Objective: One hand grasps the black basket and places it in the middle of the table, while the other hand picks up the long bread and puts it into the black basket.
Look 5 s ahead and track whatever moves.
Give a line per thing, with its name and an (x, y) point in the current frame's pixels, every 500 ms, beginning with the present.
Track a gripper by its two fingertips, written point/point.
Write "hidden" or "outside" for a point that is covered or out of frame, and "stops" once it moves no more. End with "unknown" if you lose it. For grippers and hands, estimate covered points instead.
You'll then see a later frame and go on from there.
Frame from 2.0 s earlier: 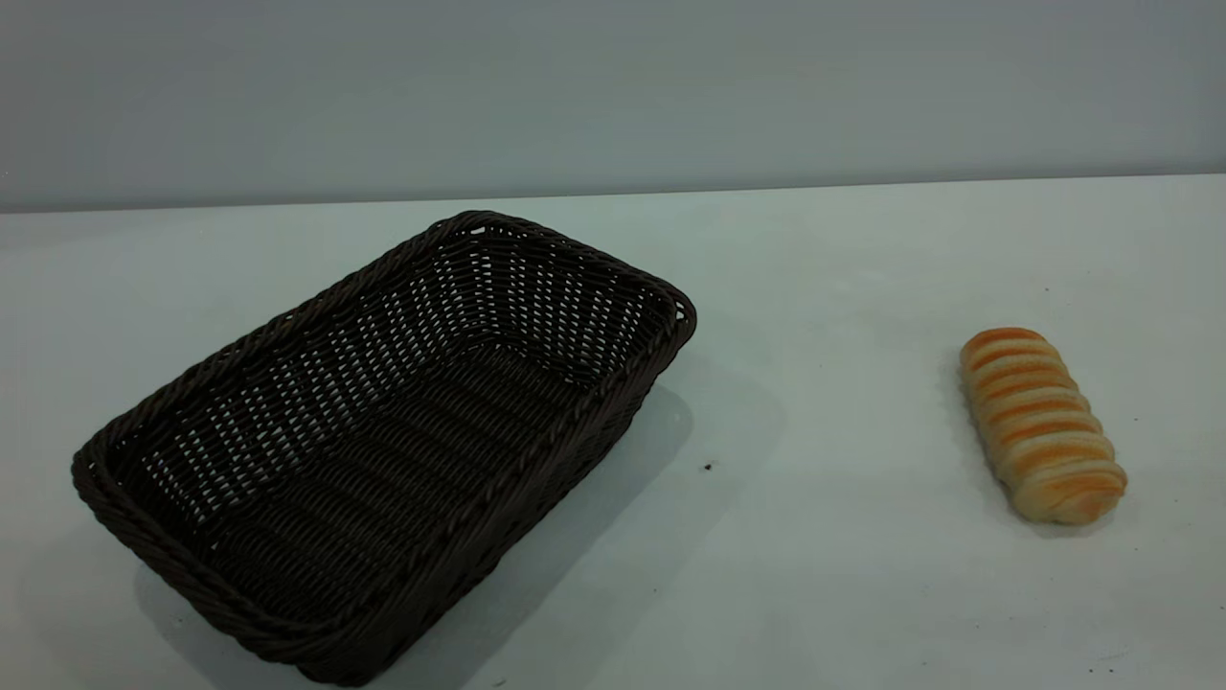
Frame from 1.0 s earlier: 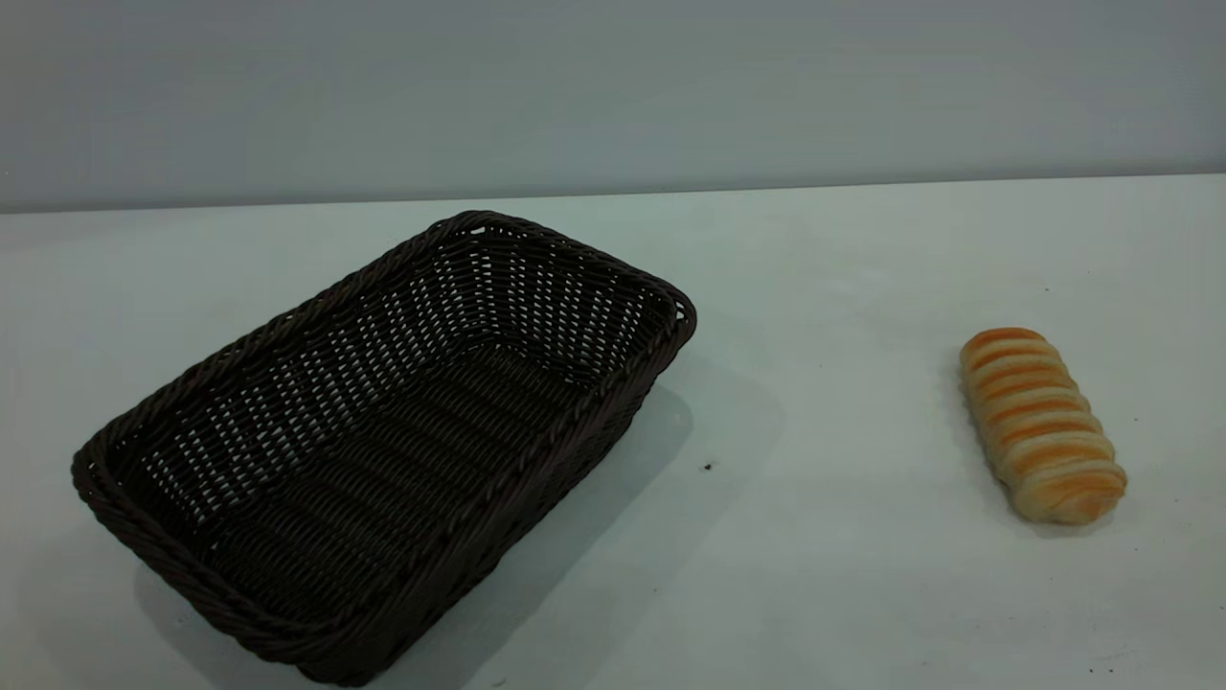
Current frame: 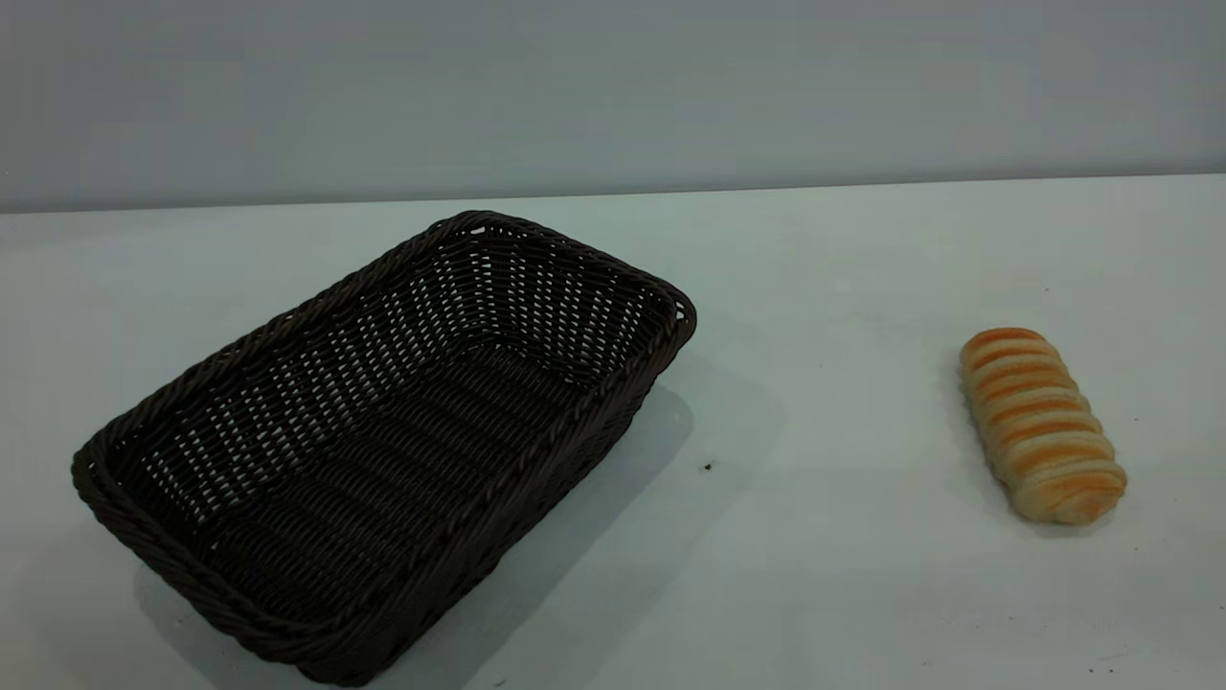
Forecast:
black wicker basket: (385, 441) (385, 441) (385, 441) (385, 441) (385, 441) (385, 441) (392, 441) (436, 444) (469, 420) (436, 347) (556, 391)
robot's left gripper: outside outside outside (51, 494)/(148, 404) (85, 533)/(181, 445) (104, 551)/(197, 467) (128, 589)/(216, 509) (225, 590)/(258, 559) (218, 484)/(253, 456) (184, 303)/(228, 291) (339, 358)/(376, 345)

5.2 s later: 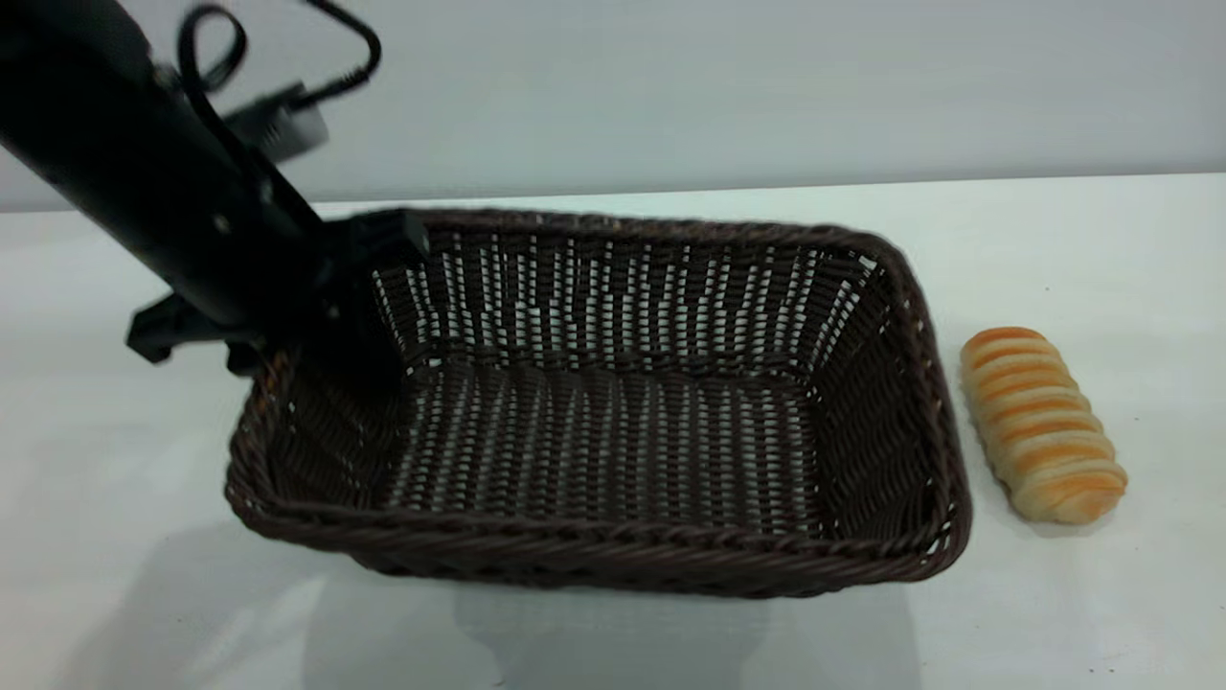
black wicker basket: (603, 408) (602, 442) (599, 470) (586, 471) stops
long striped bread: (1042, 426) (1042, 426) (1042, 426) (1042, 426) (1042, 426) (1042, 426) (1042, 426) (1042, 426) (1042, 426) (1042, 426) (1035, 400)
robot's left gripper: (367, 388)/(402, 375) (370, 411)/(404, 400) (372, 462)/(405, 450) (340, 482)/(409, 453) (323, 486)/(404, 453) (200, 378)/(295, 354) outside outside stops
robot's right gripper: outside outside outside outside outside outside outside (1083, 259)/(1116, 258) (1079, 381)/(1110, 376) (1065, 448)/(1095, 444) (1056, 500)/(1075, 498)

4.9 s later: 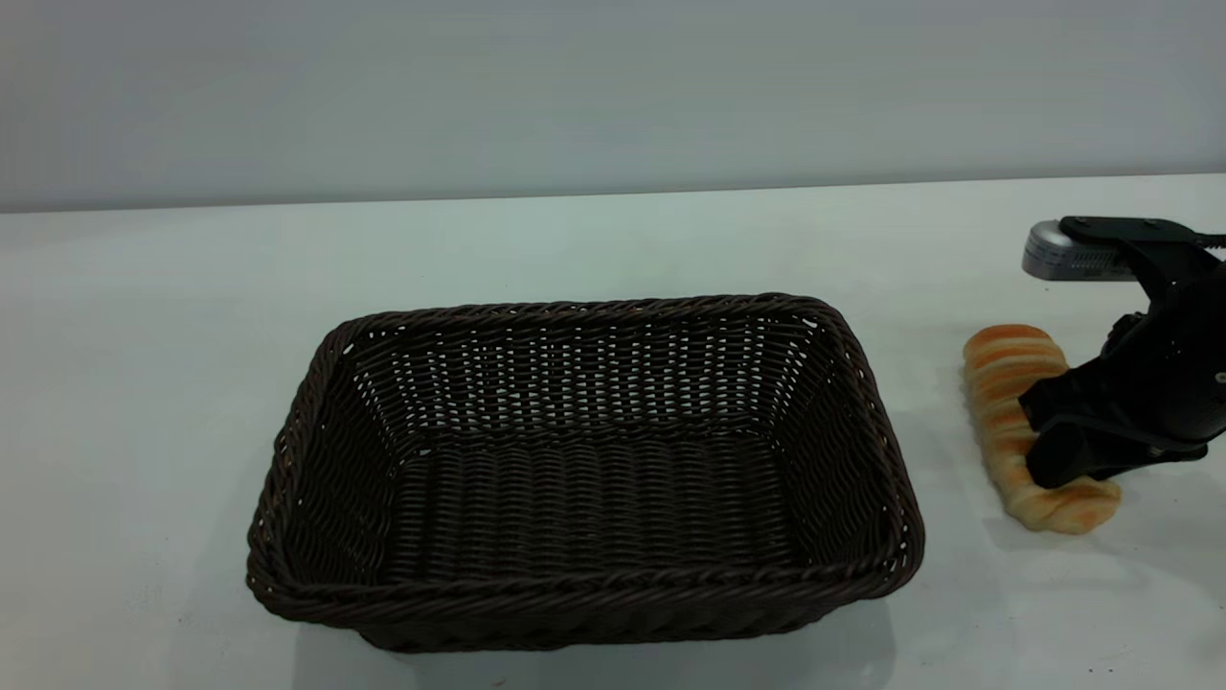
long striped bread: (1040, 429) (1007, 247) (713, 151) (593, 398) (705, 479) (736, 475) stops
robot's right gripper: (1053, 499)/(1081, 497) (1059, 353)/(1062, 353) (782, 147)/(784, 147) (634, 391)/(636, 389) (646, 413)/(682, 389) outside outside outside outside stops

